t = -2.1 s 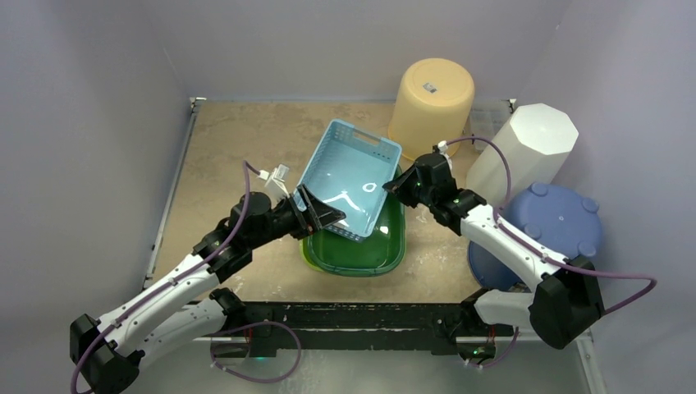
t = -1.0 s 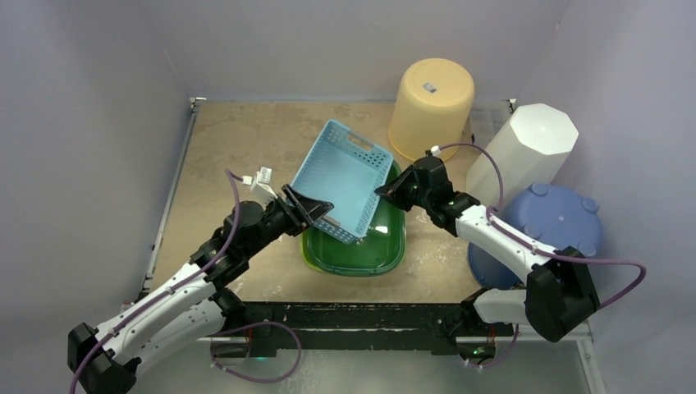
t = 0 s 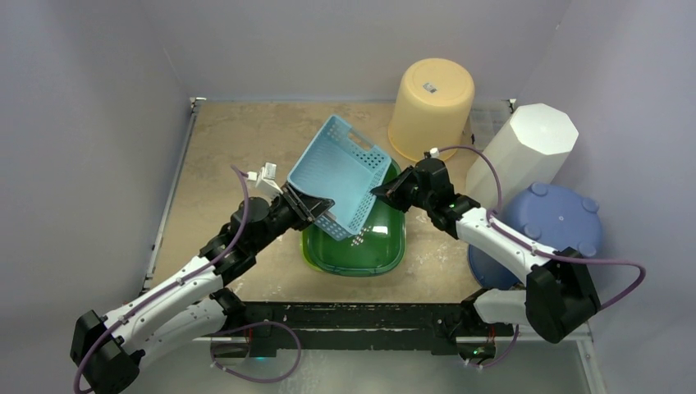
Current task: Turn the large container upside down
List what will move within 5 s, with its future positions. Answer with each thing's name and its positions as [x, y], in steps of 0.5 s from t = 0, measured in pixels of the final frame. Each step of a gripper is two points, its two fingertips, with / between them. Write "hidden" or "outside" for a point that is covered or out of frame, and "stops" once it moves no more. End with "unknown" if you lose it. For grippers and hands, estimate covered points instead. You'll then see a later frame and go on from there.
light blue perforated basket: [338, 177] [331, 177] [314, 161] [273, 165] [252, 175] [247, 172] [240, 179] [233, 193] [229, 195] stops
robot's left gripper: [329, 202]/[332, 200] [327, 201]/[330, 199] [315, 184]/[318, 183] [286, 168]/[291, 167] [255, 167]/[261, 168] [248, 160]/[253, 161] [256, 177]/[260, 179] [276, 197]/[280, 199] [278, 200]/[291, 203] [272, 191]/[289, 194] [272, 189]/[290, 193]
robot's right gripper: [372, 192]/[373, 192] [369, 195]/[371, 197] [367, 182]/[379, 193] [370, 186]/[387, 198] [370, 189]/[387, 201] [370, 190]/[388, 201] stops

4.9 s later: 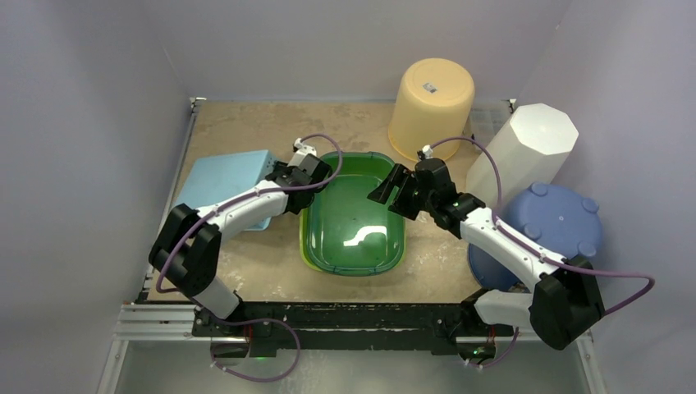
light blue perforated basket: [226, 190] [229, 195] [232, 200] [234, 201] [233, 182] [244, 164] [255, 146] [262, 134] [263, 135] [262, 135] [244, 131]
robot's left gripper: [272, 189]/[290, 193] [280, 185]/[300, 189] [238, 199]/[270, 187] [223, 225]/[251, 205] [235, 210]/[255, 191] [241, 163]/[255, 147] [257, 159]/[268, 141] [270, 167]/[284, 151] [275, 116]/[300, 111] [287, 131]/[309, 139] [270, 119]/[292, 118]
robot's right gripper: [370, 196]/[389, 206] [370, 196]/[389, 207] [369, 196]/[389, 207] [367, 189]/[388, 198] [365, 181]/[390, 187] [372, 177]/[400, 181] [377, 178]/[406, 182] [377, 178]/[406, 182] stops

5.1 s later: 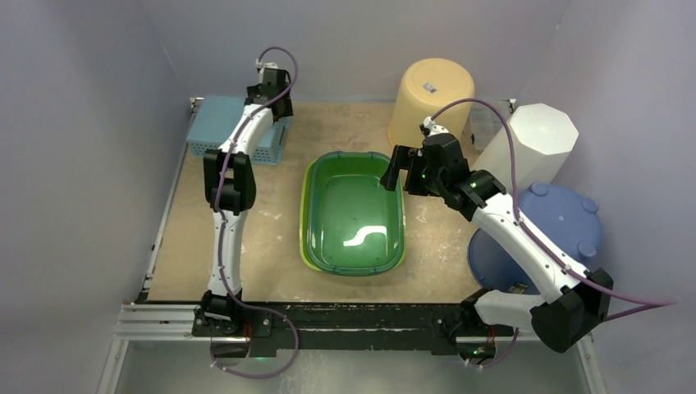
translucent teal tub: [355, 213] [355, 213] [355, 213] [355, 213] [355, 213] [356, 213] [360, 213] [359, 213] [363, 211] [369, 208] [367, 206]
robot's left gripper: [260, 116]/[281, 113] [253, 115]/[277, 107] [242, 156]/[264, 145] [256, 144]/[277, 135] [257, 157]/[278, 149] [260, 173]/[280, 165] [273, 178]/[292, 172] [294, 196]/[313, 191] [303, 210]/[322, 206] [318, 213]/[335, 210] [312, 203]/[331, 201]
robot's right gripper: [383, 180]/[413, 183] [384, 180]/[414, 184] [381, 185]/[410, 189] [379, 190]/[408, 194] [382, 197]/[407, 200] [383, 201]/[398, 203] [389, 198]/[404, 201] [393, 205]/[407, 207] [402, 207]/[405, 207] [414, 201]/[418, 202] [408, 195]/[412, 195]

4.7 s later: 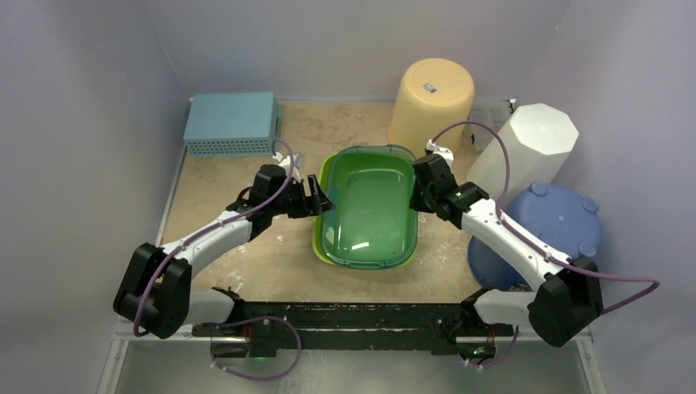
translucent teal tub: [370, 207] [365, 204] [358, 205] [350, 208] [347, 209] [351, 209] [352, 201] stops
robot's left gripper: [315, 208]/[334, 206] [313, 204]/[331, 202] [313, 204]/[331, 202] [317, 210]/[327, 209] [318, 211]/[326, 210] [319, 201]/[333, 200] [300, 188]/[322, 185] [301, 191]/[321, 188] [301, 182]/[309, 179] [307, 177]/[312, 175] [306, 185]/[308, 185]
robot's right gripper: [413, 200]/[417, 201] [407, 194]/[410, 194] [400, 192]/[402, 193] [390, 206]/[393, 207] [385, 210]/[394, 213] [389, 208]/[393, 209] [393, 199]/[396, 201] [391, 198]/[394, 199] [383, 200]/[386, 201] stops

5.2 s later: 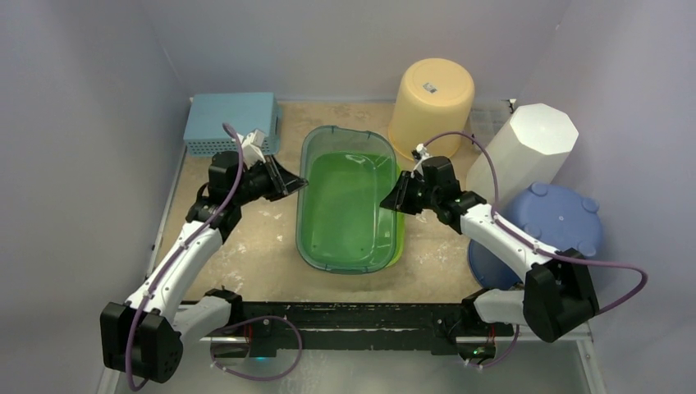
translucent teal tub: [346, 200] [329, 196] [316, 191] [319, 195] [321, 196] [321, 195] [321, 194] [321, 187] [323, 181] [322, 166] [319, 191]
robot's left gripper: [305, 182]/[307, 181] [301, 167]/[303, 166] [293, 158]/[295, 157] [292, 165]/[294, 164] [286, 171]/[301, 167] [260, 190]/[287, 183] [275, 236]/[296, 229] [295, 241]/[301, 237] [298, 235]/[301, 233] [284, 207]/[289, 205] [270, 193]/[276, 191]
robot's right gripper: [380, 204]/[385, 205] [369, 199]/[388, 204] [365, 192]/[384, 194] [350, 200]/[365, 205] [351, 200]/[353, 201] [353, 196]/[355, 197] [354, 197]/[356, 198] [354, 193]/[356, 195] [355, 190]/[357, 191] [346, 188]/[356, 193] [344, 186]/[360, 193]

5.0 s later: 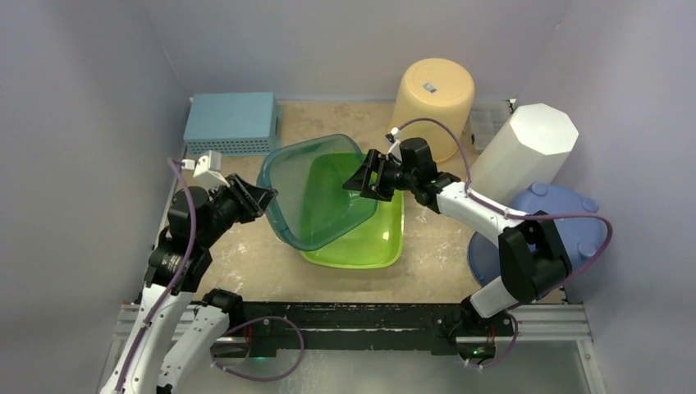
translucent teal tub: [319, 193] [313, 195] [312, 196] [311, 190] [310, 184] [311, 173] [304, 165] [281, 167] [246, 179] [219, 193] [222, 196]
robot's left gripper: [269, 191]/[275, 190] [266, 178]/[272, 177] [262, 188]/[268, 187] [263, 189]/[269, 188] [263, 202]/[274, 198] [264, 197]/[270, 195] [252, 166]/[259, 164] [230, 165]/[238, 163] [197, 153]/[207, 151] [187, 149]/[197, 148] [198, 147]/[209, 147]
robot's right gripper: [345, 186]/[360, 193] [350, 180]/[371, 186] [350, 191]/[368, 191] [360, 191]/[363, 190] [361, 191]/[365, 191] [363, 191]/[367, 191] [354, 176]/[375, 175] [357, 165]/[381, 165] [373, 176]/[402, 179] [381, 184]/[411, 189] [385, 204]/[408, 207]

